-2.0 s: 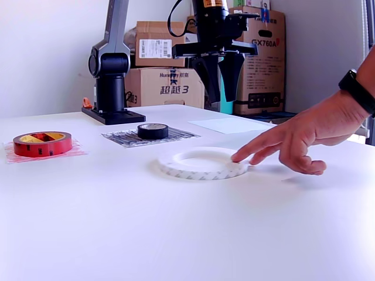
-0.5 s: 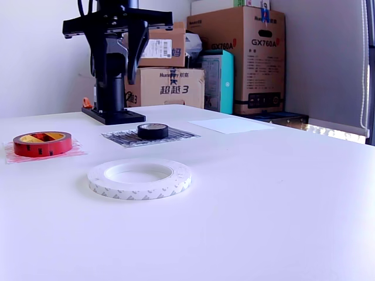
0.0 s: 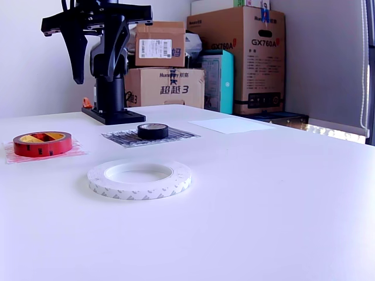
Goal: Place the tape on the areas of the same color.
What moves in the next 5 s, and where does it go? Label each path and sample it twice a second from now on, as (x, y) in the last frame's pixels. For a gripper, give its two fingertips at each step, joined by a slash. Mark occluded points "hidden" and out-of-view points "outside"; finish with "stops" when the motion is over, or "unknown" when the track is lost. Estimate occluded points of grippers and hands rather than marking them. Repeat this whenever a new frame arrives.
white tape roll: (139, 179) (139, 179) (139, 179) (139, 179) (139, 179) (139, 179) (138, 179) (135, 178) (160, 130) (190, 94) (203, 104)
black robot gripper: (79, 83)/(109, 80) (41, 104)/(71, 102) (52, 131)/(83, 130) (74, 151)/(103, 152) (82, 160)/(110, 162) (84, 163)/(110, 165) (84, 170)/(110, 172) (85, 176)/(108, 177) (109, 134)/(131, 133) (144, 102)/(165, 99) (174, 110)/(188, 107)

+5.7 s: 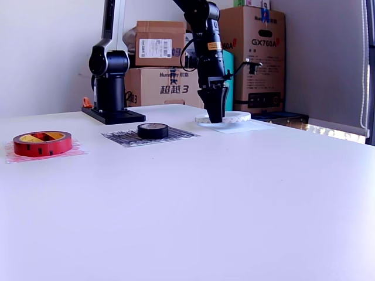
white tape roll: (223, 118) (227, 116) (237, 115) (235, 118) (234, 118) (233, 119) (234, 120) (234, 123) stops
black robot gripper: (216, 122)/(221, 118) (221, 120)/(225, 116) (230, 120)/(235, 116) (228, 123)/(233, 119) (226, 124)/(232, 119) (226, 123)/(231, 119) (226, 123)/(232, 120) (223, 111)/(230, 107) (208, 47)/(214, 43) (179, 23)/(184, 20) (148, 27)/(152, 24)

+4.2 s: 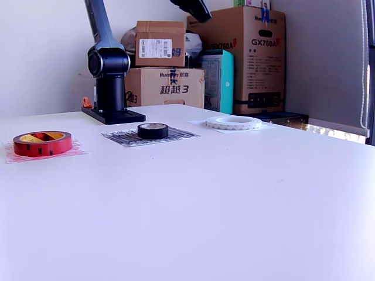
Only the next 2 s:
black robot gripper: (203, 21)/(207, 18) (164, 24)/(168, 21) (149, 32)/(152, 29) (150, 43)/(153, 40) (151, 54)/(154, 51)

